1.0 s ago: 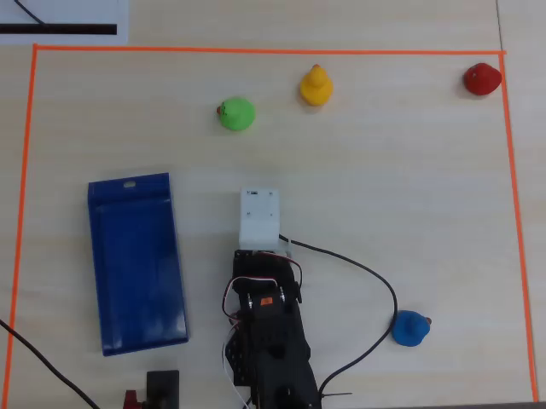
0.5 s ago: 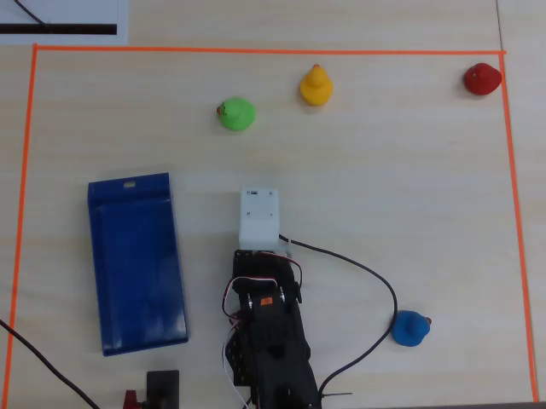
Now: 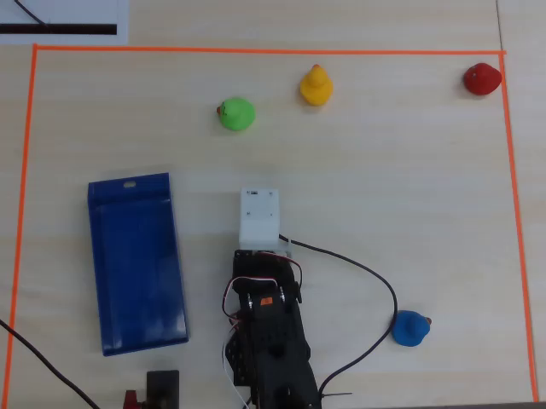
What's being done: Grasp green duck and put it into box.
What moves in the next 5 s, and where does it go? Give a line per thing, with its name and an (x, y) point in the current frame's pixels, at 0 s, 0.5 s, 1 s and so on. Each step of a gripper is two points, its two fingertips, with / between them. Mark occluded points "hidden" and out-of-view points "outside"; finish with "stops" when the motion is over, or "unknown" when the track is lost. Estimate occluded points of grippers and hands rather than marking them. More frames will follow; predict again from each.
green rubber duck: (236, 113) (236, 113) (236, 113) (236, 113) (236, 113) (236, 113) (236, 113) (235, 113) (234, 106) (245, 102) hidden
gripper: (256, 252)/(255, 252) (256, 252)/(255, 252) (256, 252)/(255, 252) (255, 251)/(255, 251) (270, 196)/(242, 188) (275, 105)/(246, 93) (252, 106)/(228, 99) (239, 108)/(216, 100) (233, 105)/(215, 99) (237, 106)/(231, 103) (204, 134)/(196, 131)

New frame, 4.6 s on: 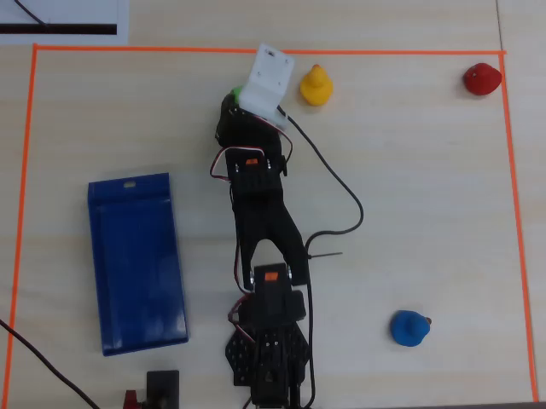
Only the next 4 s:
green rubber duck: (247, 101) hidden hidden hidden hidden (136, 273) stops
gripper: (244, 100)/(237, 97) (188, 172)/(180, 170) (142, 243)/(133, 242) (123, 262)/(114, 262) (127, 255)/(96, 258) (197, 166)/(197, 166) (255, 174)/(255, 174) (256, 218)/(256, 218) (259, 251)/(256, 251)

